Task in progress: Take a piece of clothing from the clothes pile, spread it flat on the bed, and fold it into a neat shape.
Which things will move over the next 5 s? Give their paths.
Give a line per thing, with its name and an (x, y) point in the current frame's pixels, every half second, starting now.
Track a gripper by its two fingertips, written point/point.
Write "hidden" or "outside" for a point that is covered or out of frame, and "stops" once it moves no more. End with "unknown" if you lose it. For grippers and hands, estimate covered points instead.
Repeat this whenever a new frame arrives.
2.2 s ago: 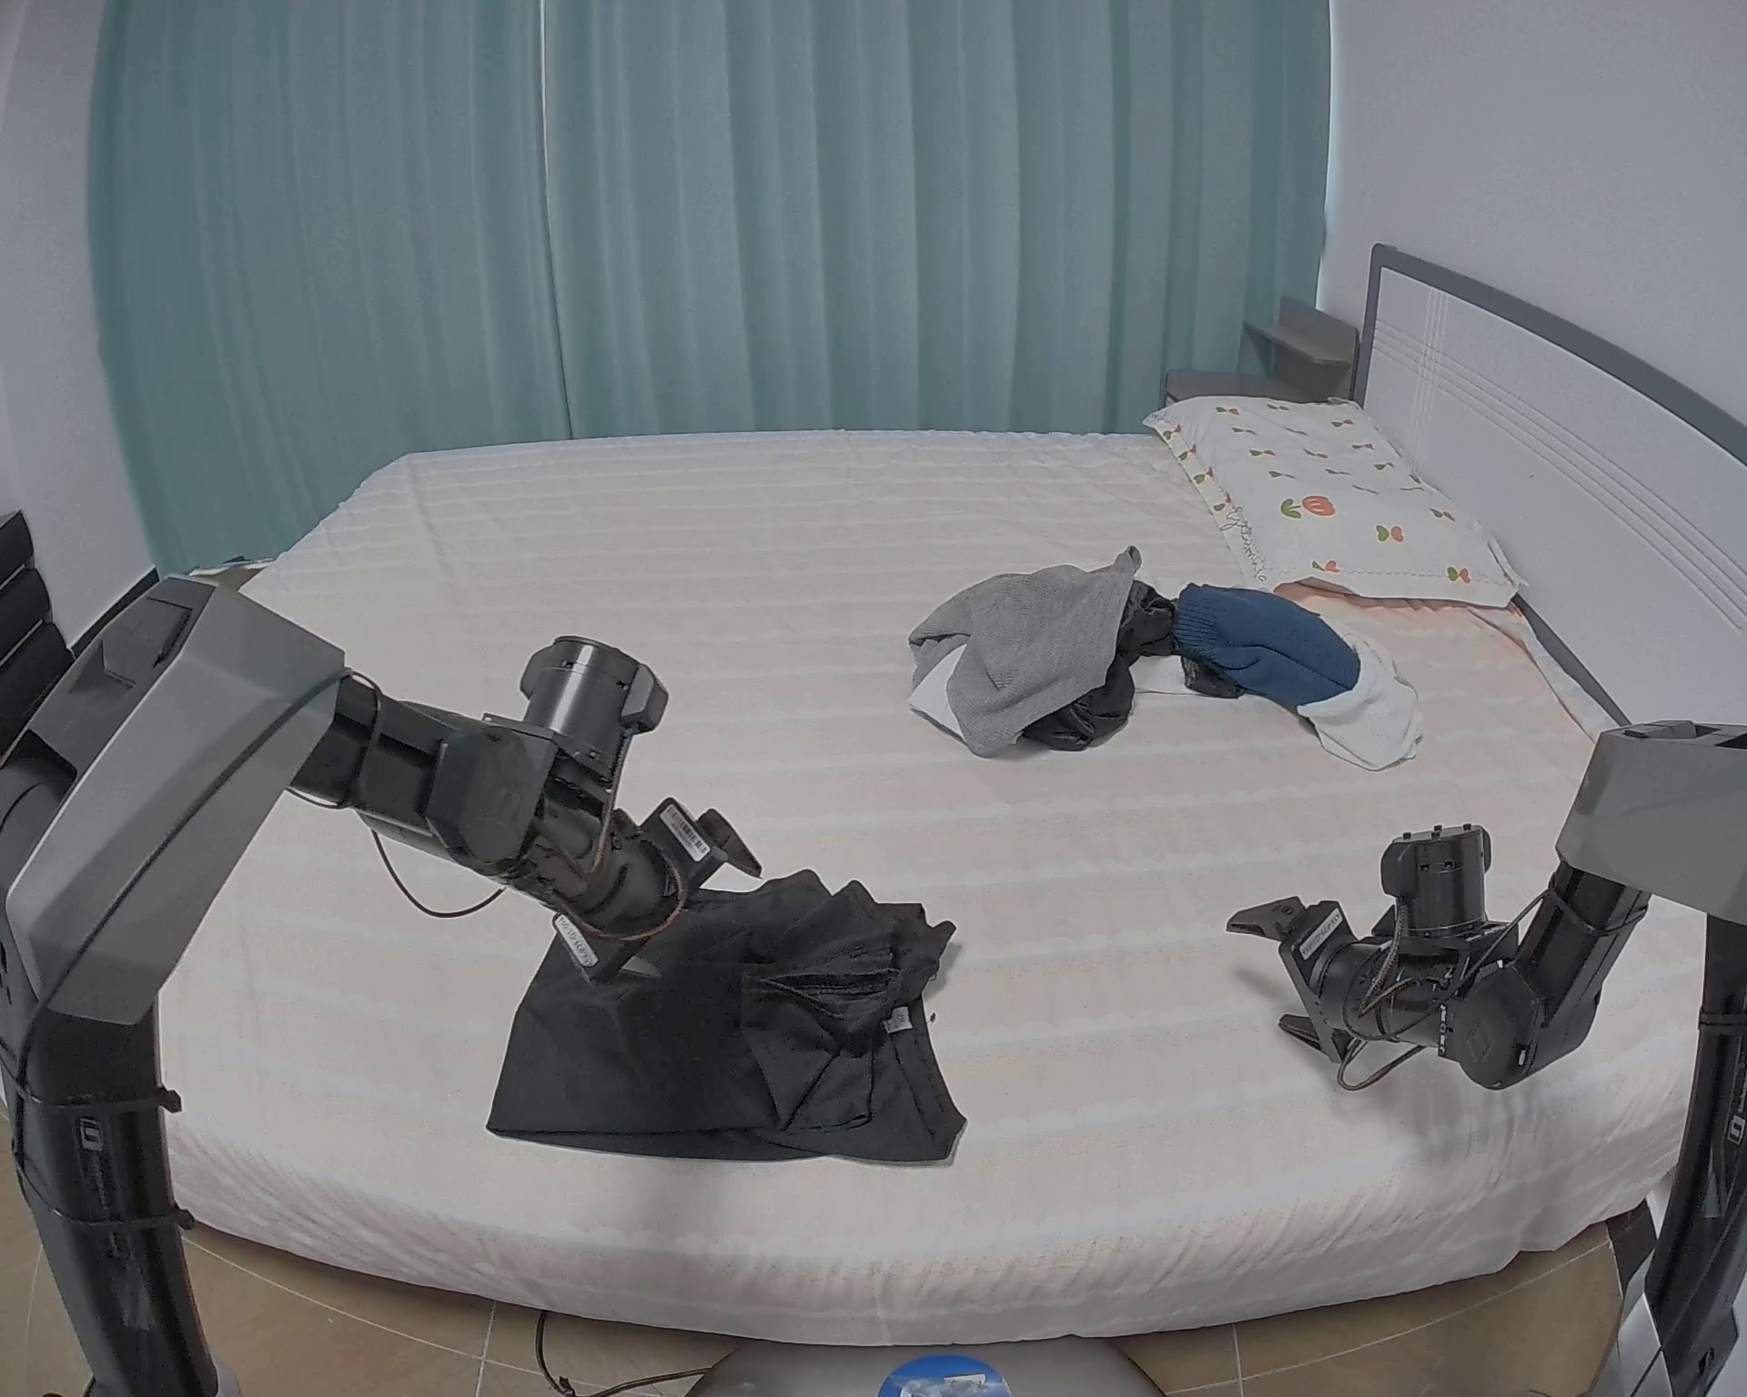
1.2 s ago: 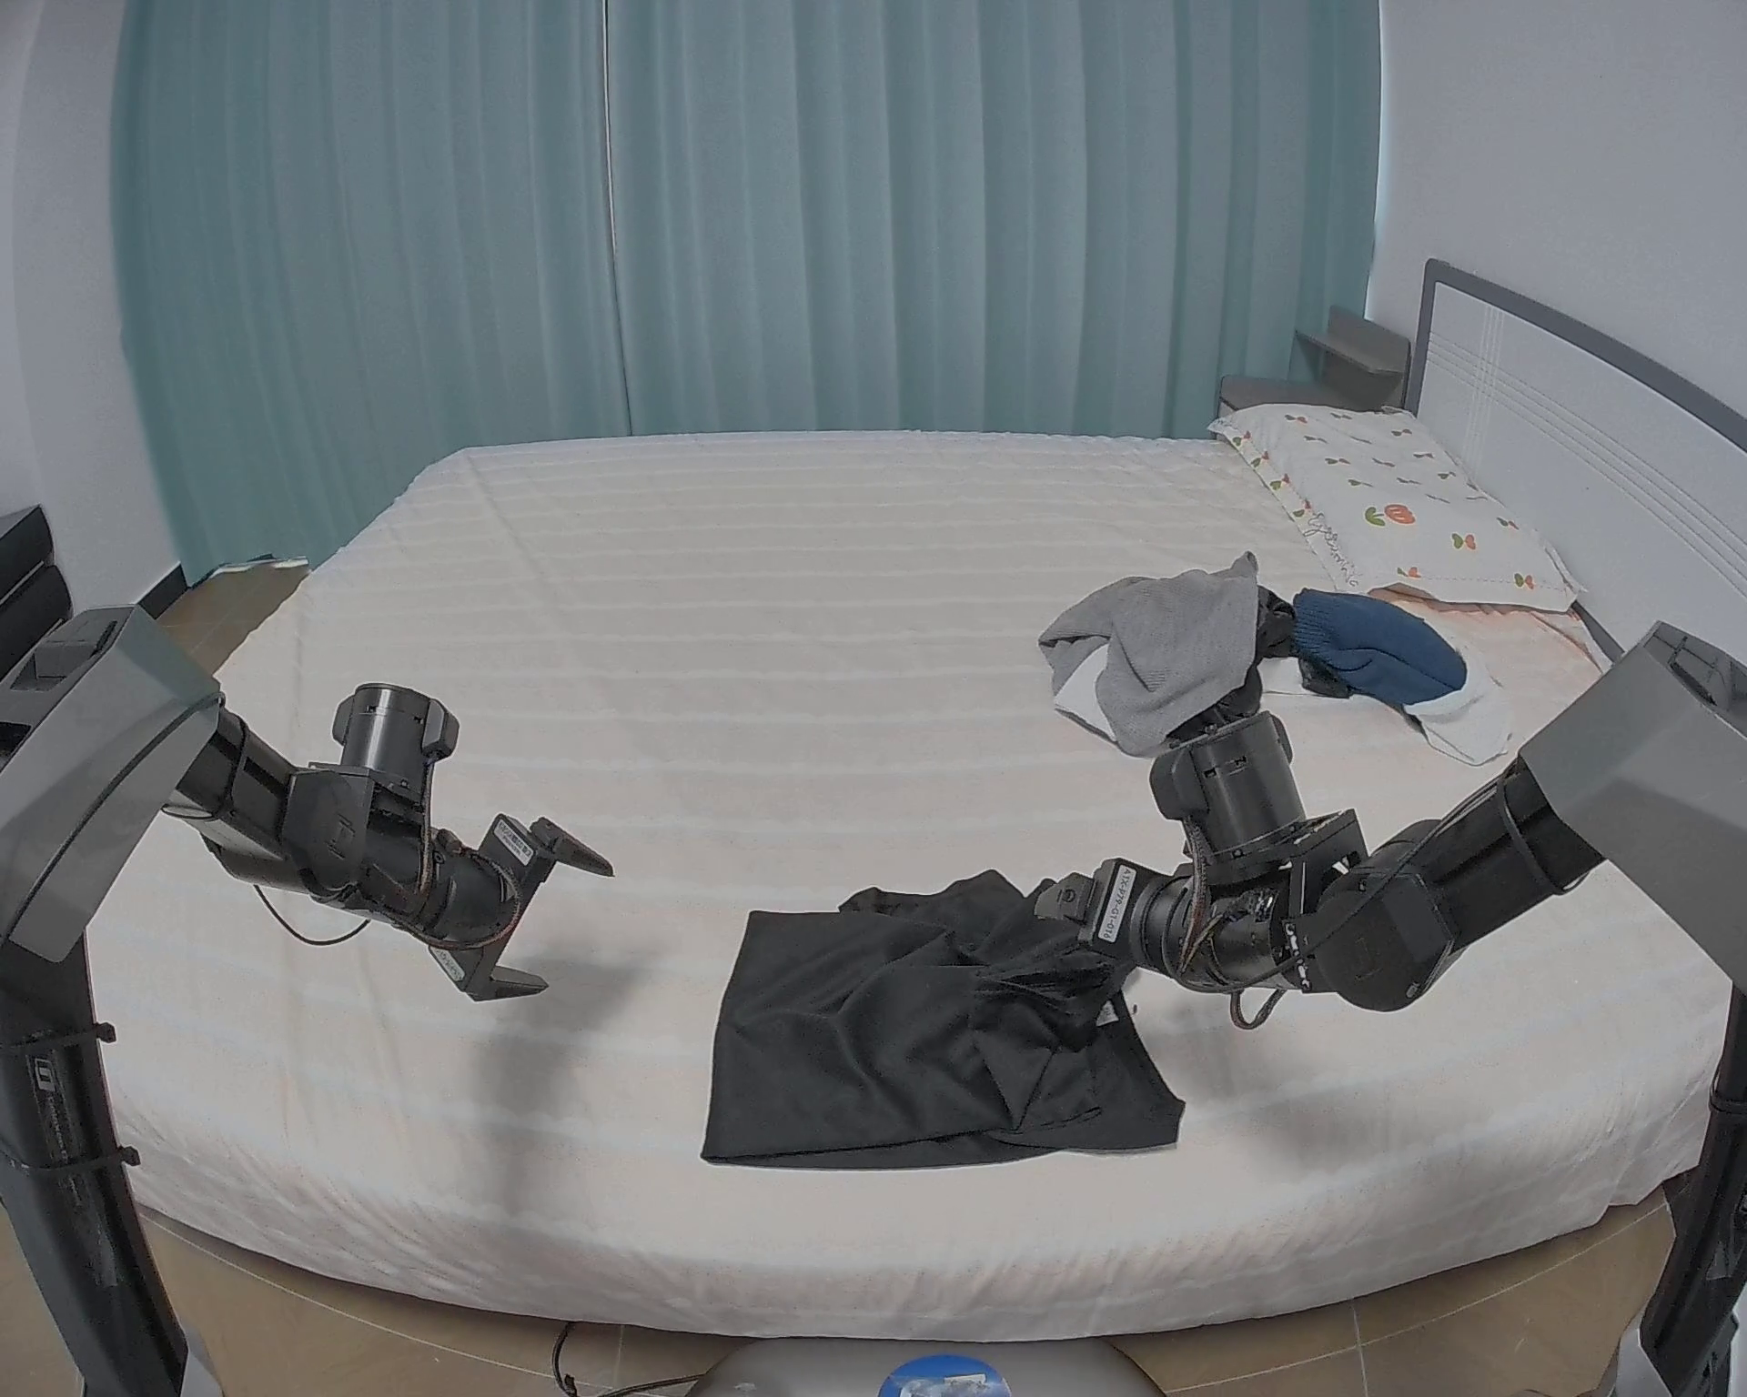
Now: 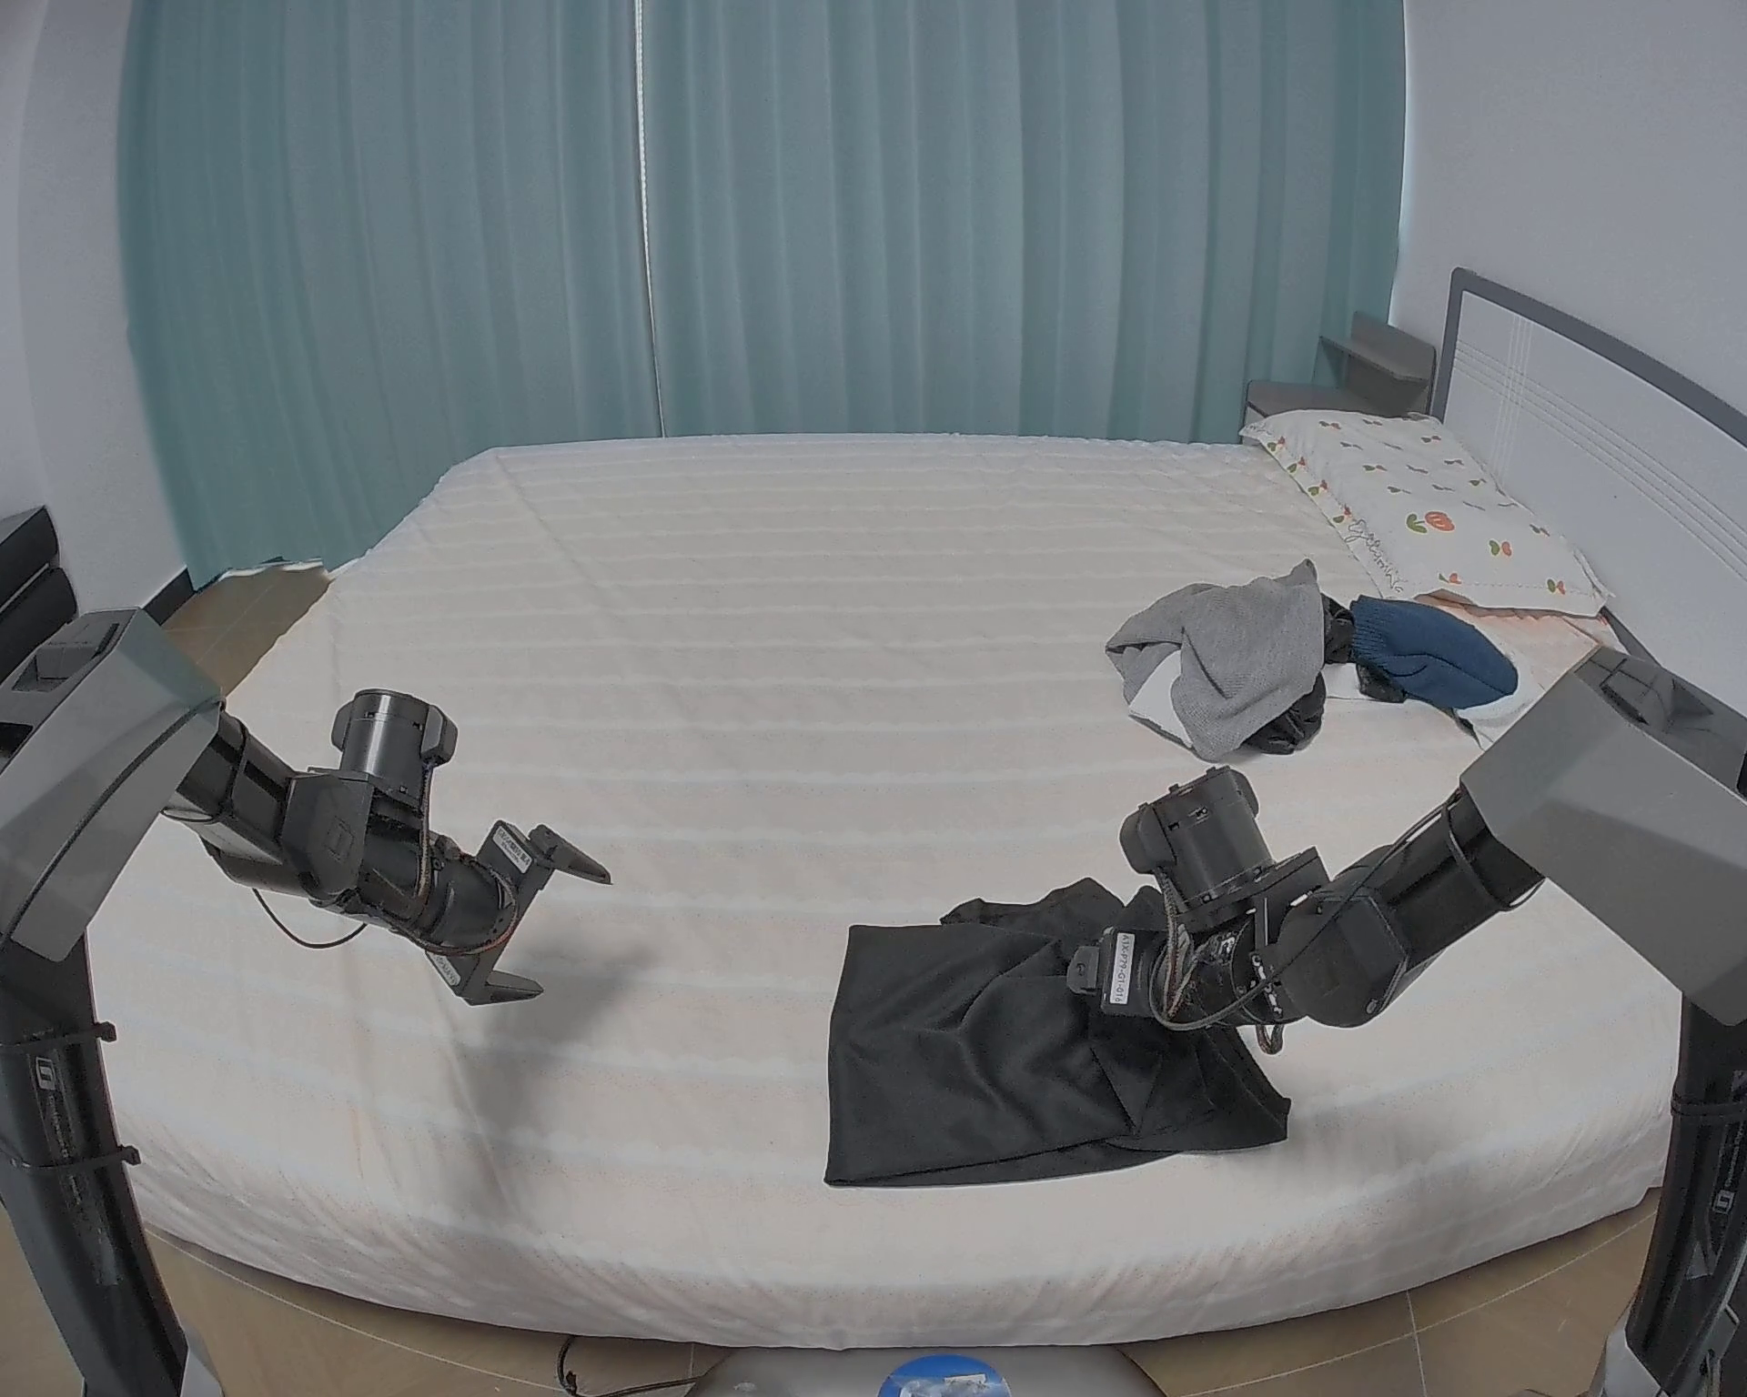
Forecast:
black shirt: (1040, 1045) (1040, 1045) (1044, 1043) (1045, 1042) (1045, 1042) (1050, 1042) (1051, 1042) (1054, 1060) (1059, 1087) stops
robot's left gripper: (541, 987)/(606, 882) (541, 987)/(606, 883) (541, 988)/(606, 883) (541, 987)/(606, 883) (541, 987)/(606, 883) (540, 987)/(605, 883) (540, 988)/(605, 883) (539, 989)/(605, 884) (540, 991)/(606, 887) (540, 989)/(606, 885) (575, 981)/(645, 878)
robot's right gripper: (1081, 964)/(1209, 975) (1167, 1026)/(1295, 1025) (1272, 1068)/(1391, 1074) (1225, 993)/(1321, 1037) (1197, 1045)/(1271, 1061) (1257, 1079)/(1263, 1080) (1224, 1027)/(1314, 1050) (1187, 889)/(1272, 930) (1128, 885)/(1209, 929) (1180, 917)/(1184, 920) (1219, 904)/(1223, 907)

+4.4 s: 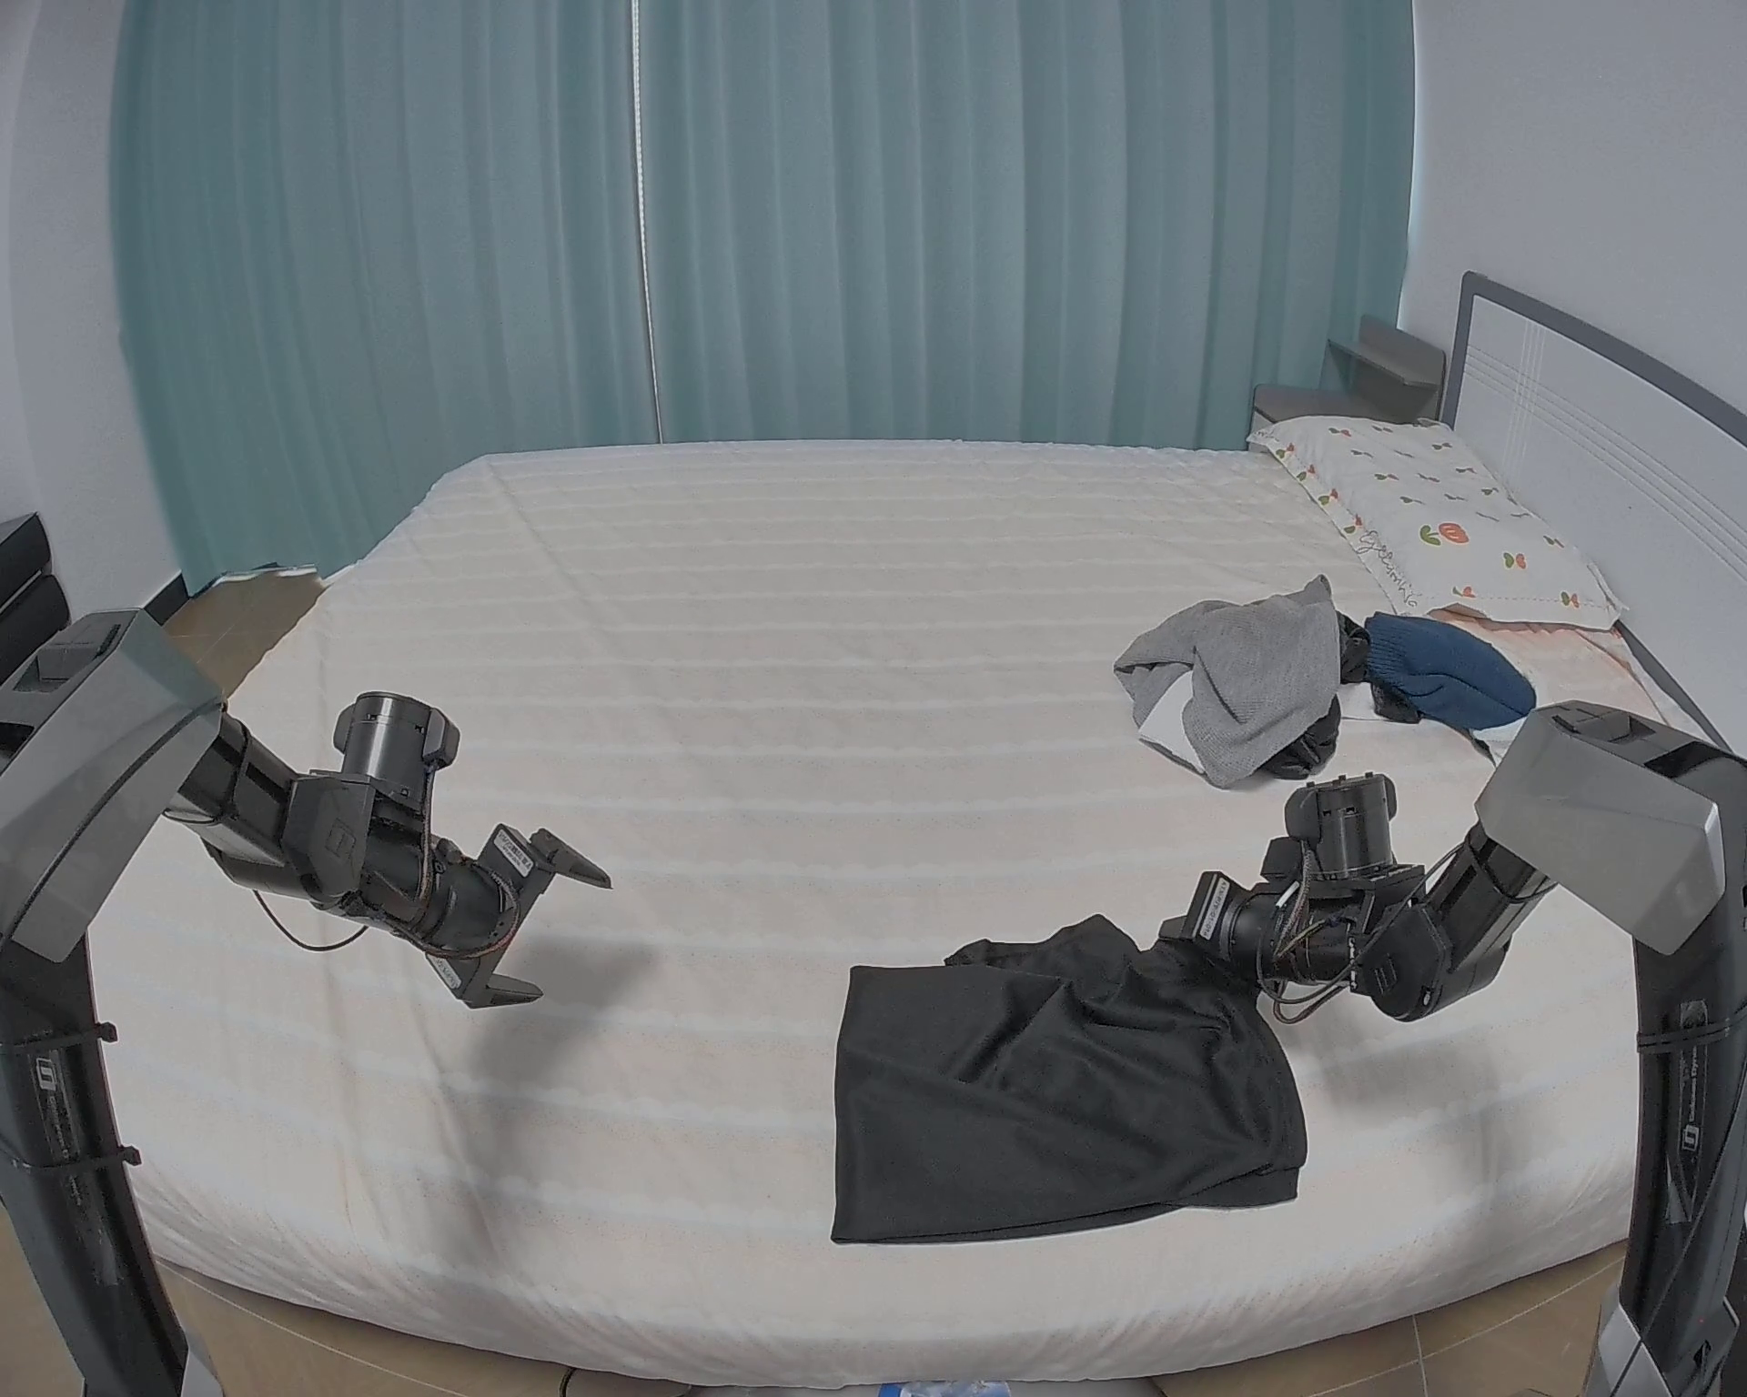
robot's left gripper: (540, 990)/(606, 886) (557, 985)/(625, 881) (671, 976)/(759, 885) (765, 992)/(864, 913) (826, 991)/(928, 919) (865, 966)/(878, 958) (832, 952)/(838, 948) (830, 950)/(837, 945) (774, 984)/(866, 906) (733, 1035)/(822, 949) (713, 1042)/(799, 950)
robot's right gripper: (1170, 918)/(1174, 920) (1216, 904)/(1220, 907) (1241, 904)/(1244, 907) (1255, 917)/(1258, 920) (1250, 920)/(1254, 923) (1249, 918)/(1253, 921) (1249, 904)/(1252, 908) (1236, 908)/(1240, 913) (1219, 907)/(1288, 969) (1235, 1039)/(1308, 1075) (1230, 1101)/(1303, 1116)

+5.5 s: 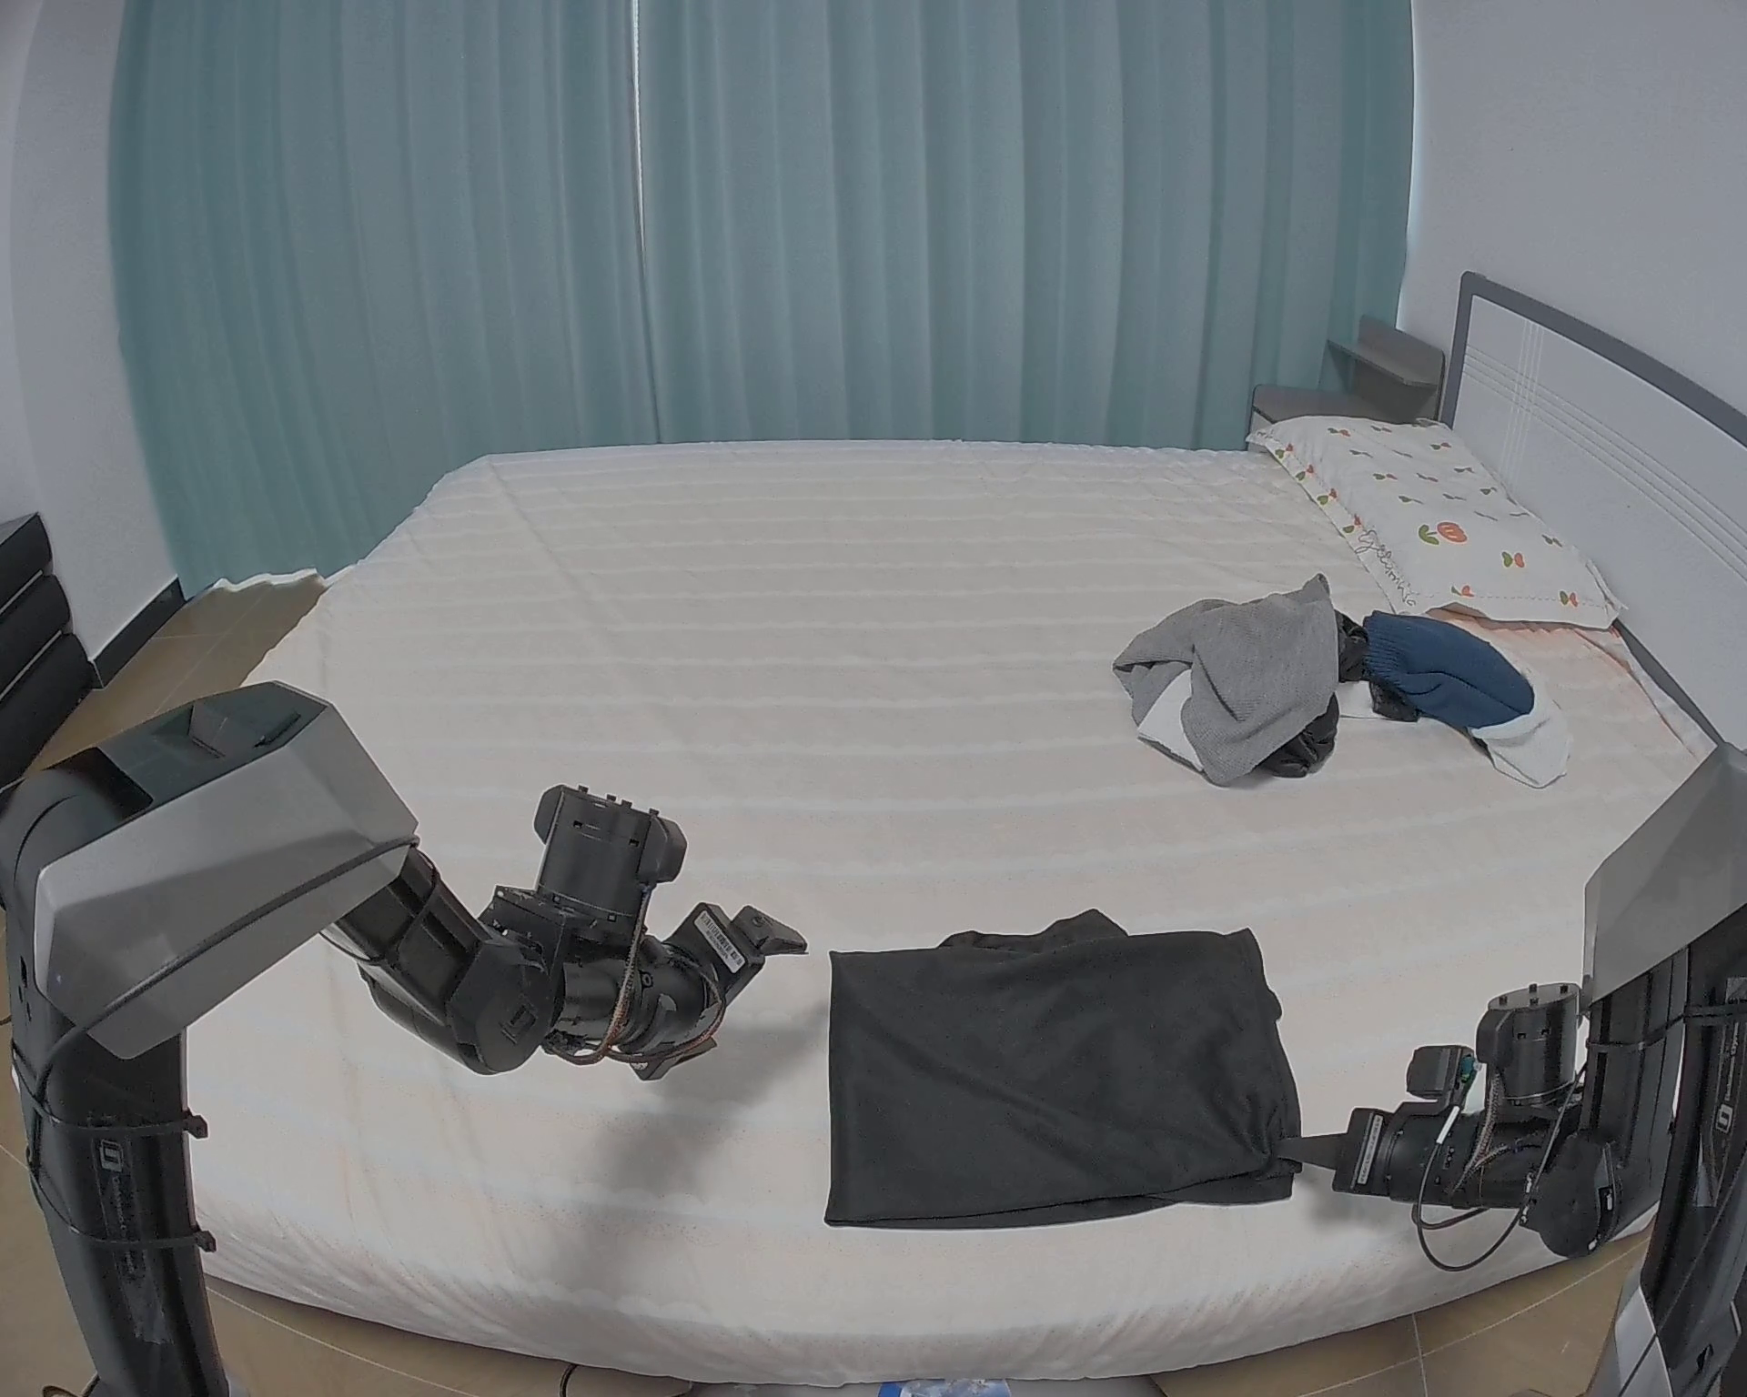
black shirt: (1059, 1075) (1059, 1075) (1059, 1075) (1060, 1075) (1061, 1075) (1062, 1075) (1060, 1061) (1058, 1044) (1022, 1035) (972, 1043) (961, 1048)
robot's left gripper: (712, 1040)/(798, 948) (712, 1040)/(799, 949) (712, 1041)/(800, 950) (715, 1045)/(804, 955) (717, 1047)/(806, 958) (717, 1048)/(806, 959) (727, 1071)/(823, 988) (736, 1060)/(829, 973) (743, 1047)/(837, 960) (718, 959)/(806, 876) (732, 946)/(804, 891)
robot's right gripper: (1288, 1138)/(1292, 1138) (1293, 1147)/(1310, 1149) (1256, 1028)/(1327, 1052) (1218, 885)/(1283, 944) (1222, 916)/(1226, 920) (1218, 905)/(1232, 919) (1214, 894)/(1277, 957) (1249, 924)/(1304, 999) (1252, 965)/(1310, 1036) (1205, 964)/(1267, 1030) (1145, 917)/(1211, 981)

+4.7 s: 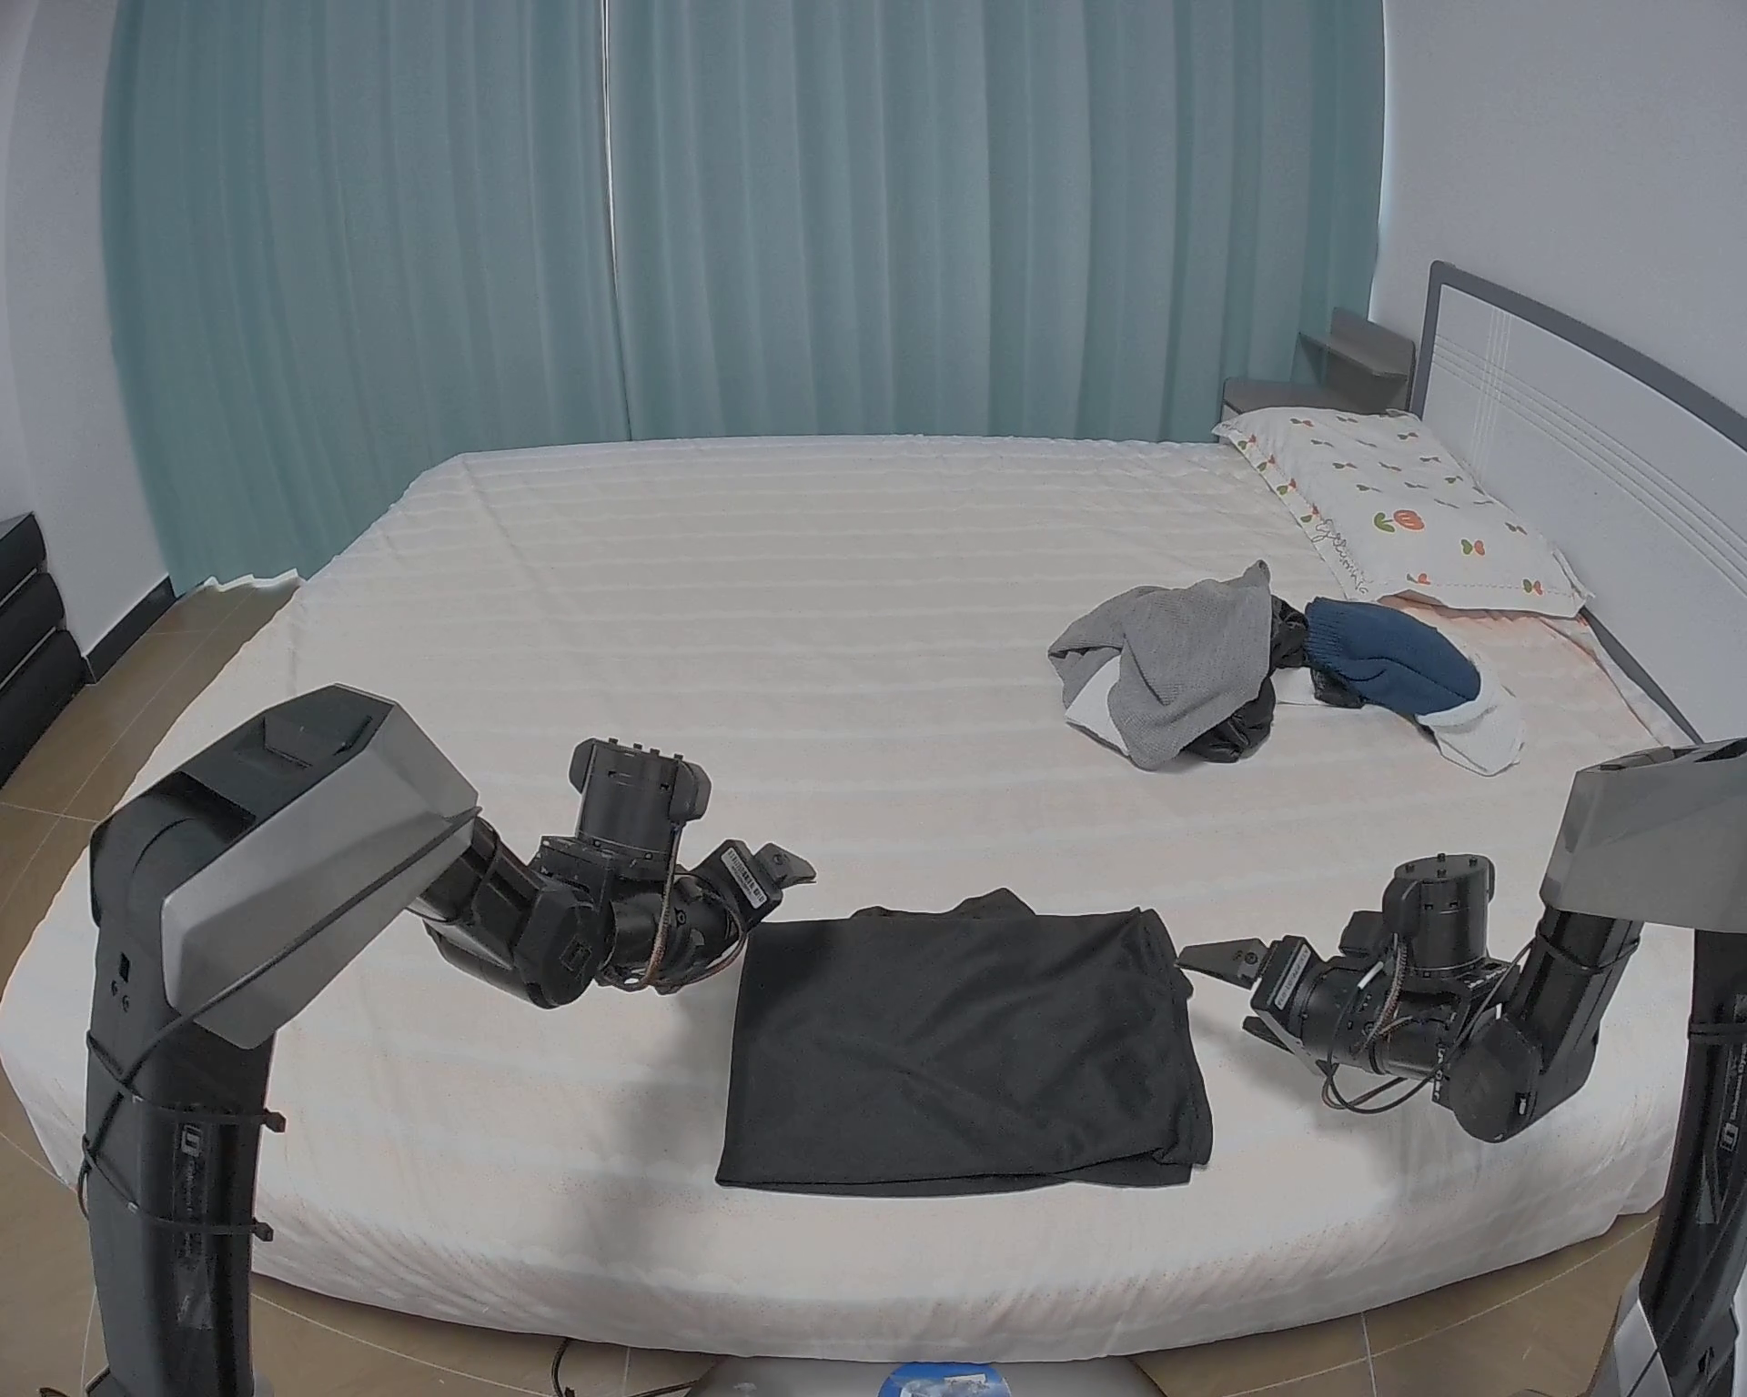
robot's left gripper: (715, 949)/(804, 875) (764, 928)/(775, 920) (754, 927)/(759, 923) (747, 929)/(752, 926) (743, 932)/(749, 927) (701, 958)/(787, 887) (674, 961)/(752, 879) stops
robot's right gripper: (1178, 941)/(1241, 1006) (1130, 893)/(1198, 957) (1146, 902)/(1155, 910) (1167, 898)/(1170, 901) (1175, 897)/(1179, 901) (1155, 896)/(1222, 962) (1180, 1073)/(1255, 1120) (1161, 1095)/(1225, 1128) (1214, 1128)/(1218, 1131) (1230, 1133)/(1234, 1136) (1204, 1106)/(1269, 1142)

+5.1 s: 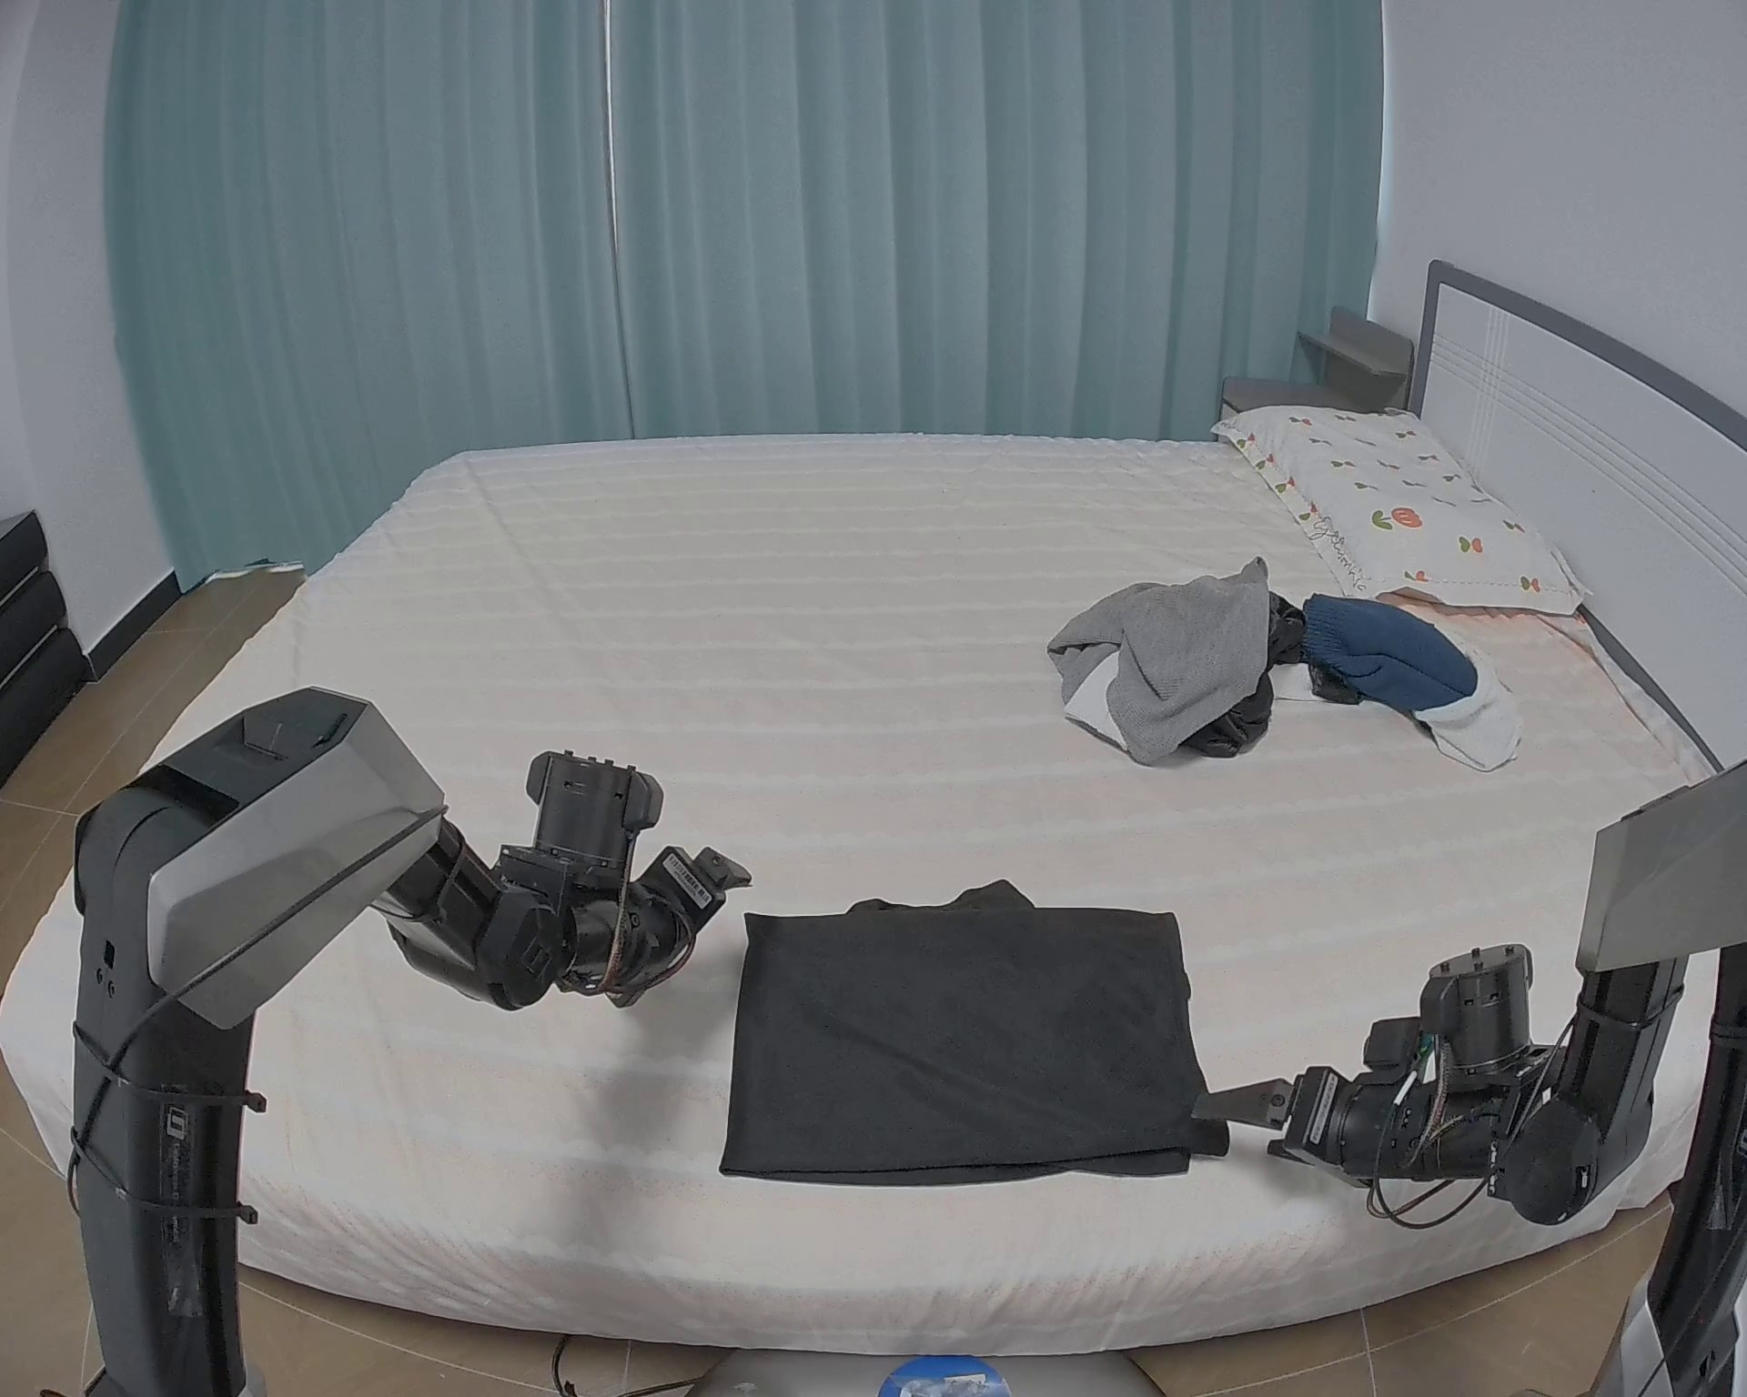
black shirt: (966, 1040) (966, 1040) (966, 1040) (966, 1040) (962, 1040) (954, 1040) (954, 1040) (944, 1041) (925, 1042) (912, 1045) (908, 1052)
robot's left gripper: (672, 974)/(750, 890) (699, 1019)/(795, 957) (723, 1021)/(824, 966) (750, 1017)/(802, 990) (752, 1022)/(758, 1019) (746, 1012)/(752, 1009) (738, 1000)/(744, 997) (729, 999)/(735, 996) (696, 1003)/(702, 1000) (678, 1013)/(684, 1010) (671, 1014)/(677, 1010)
robot's right gripper: (1209, 1081)/(1280, 1126) (1254, 1024)/(1306, 1088) (1258, 1022)/(1306, 1089) (1257, 1023)/(1305, 1090) (1259, 1027)/(1307, 1094) (1262, 1025)/(1310, 1092) (1263, 1021)/(1310, 1090) (1263, 1019)/(1310, 1088) (1257, 1020)/(1305, 1089) stops

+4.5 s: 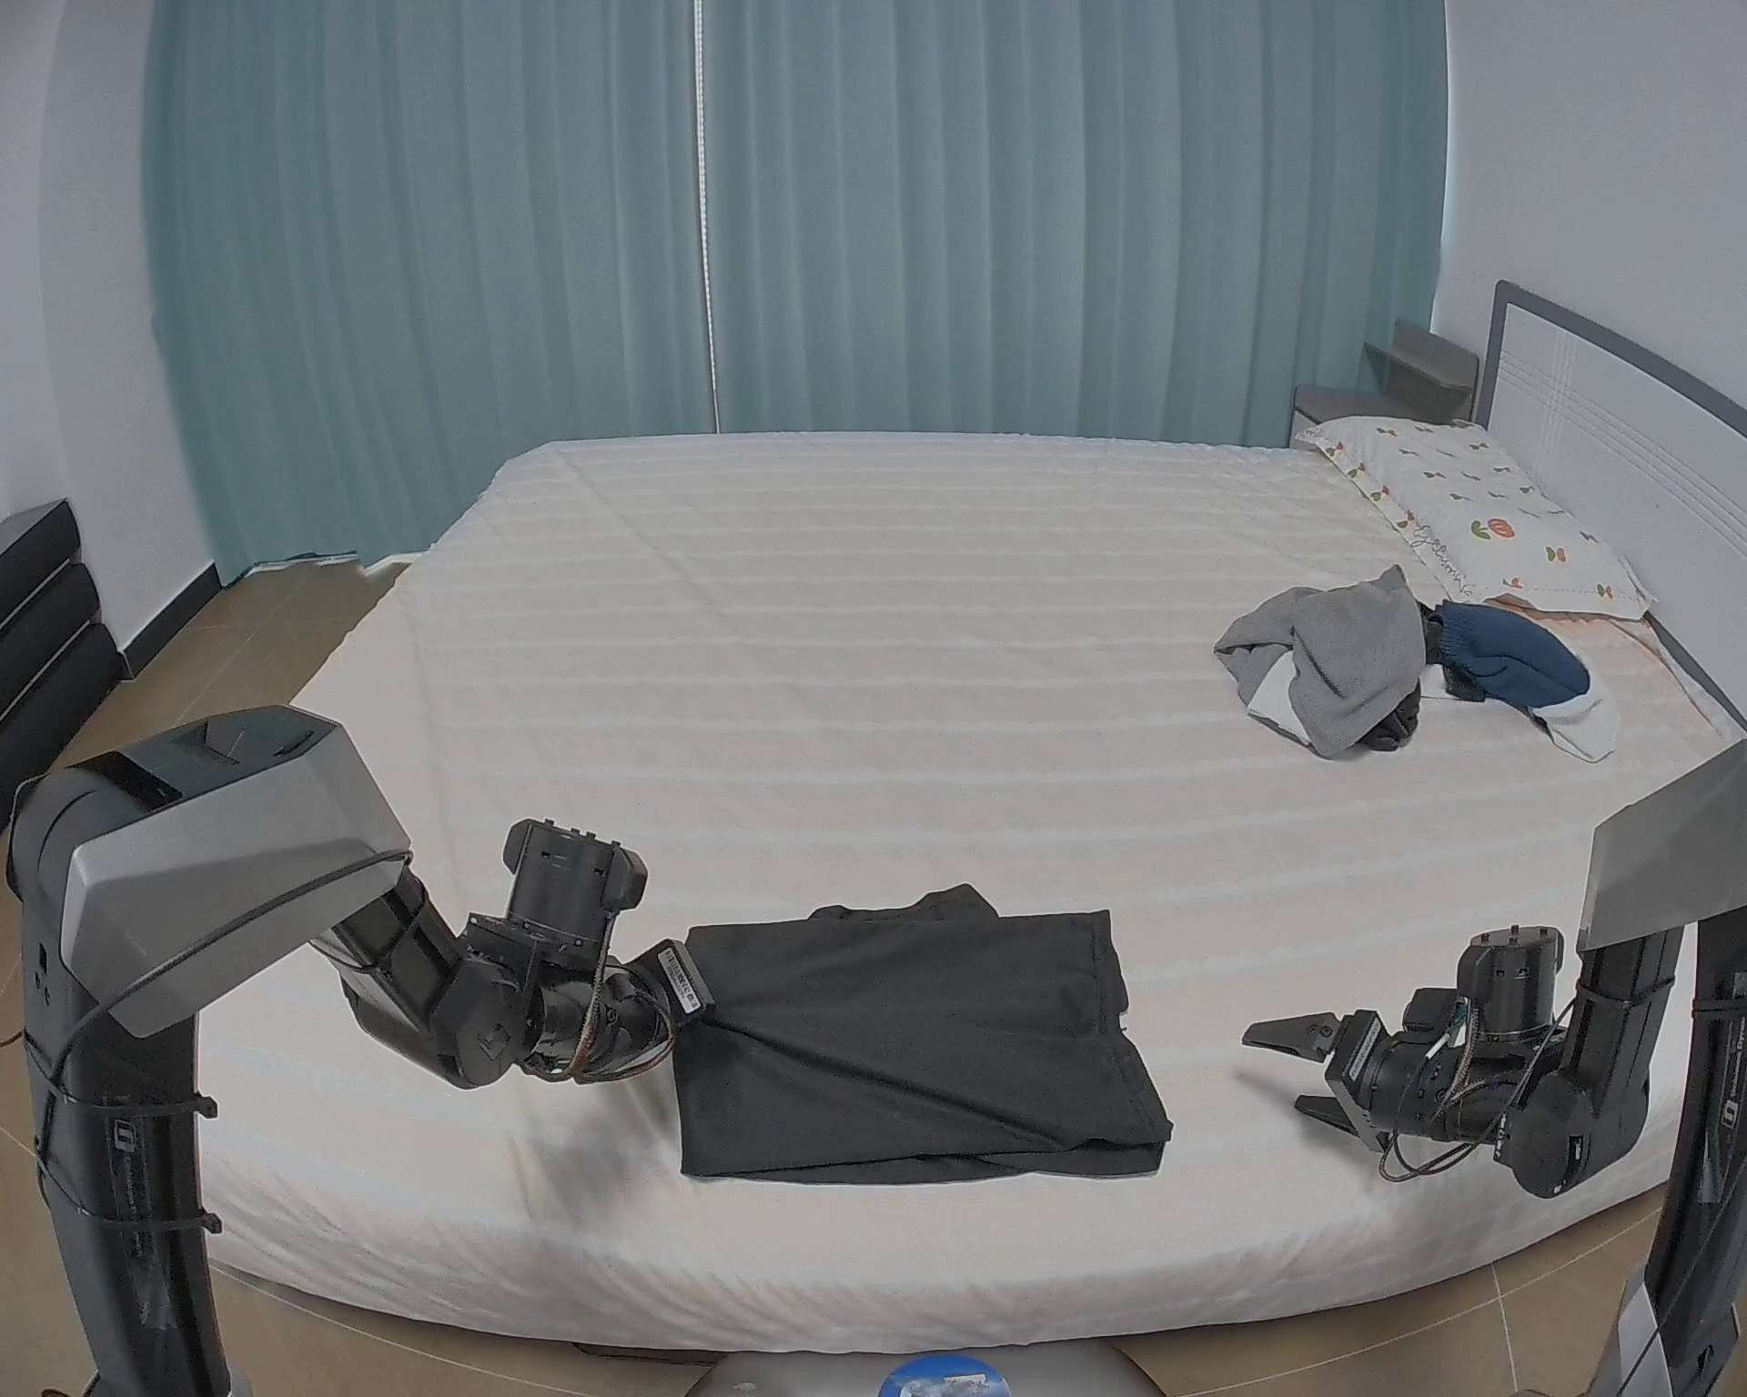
robot's left gripper: (678, 1013)/(684, 1010) (671, 1014)/(677, 1010) (678, 1023)/(684, 1019) (641, 1048)/(732, 993) (633, 1044)/(729, 974) (609, 1029)/(705, 951) (504, 936)/(604, 842) (312, 813)/(420, 711) outside/(50, 719) outside outside
robot's right gripper: (1252, 1024)/(1300, 1092) (1251, 1026)/(1300, 1094) (1251, 1027)/(1300, 1095) (1250, 1029)/(1299, 1096) (1250, 1027)/(1299, 1095) (1208, 1020)/(1272, 1078) (1266, 935)/(1344, 987) (1456, 952)/(1534, 987) (1693, 1029)/outside (1737, 1151)/outside (1744, 1138)/outside

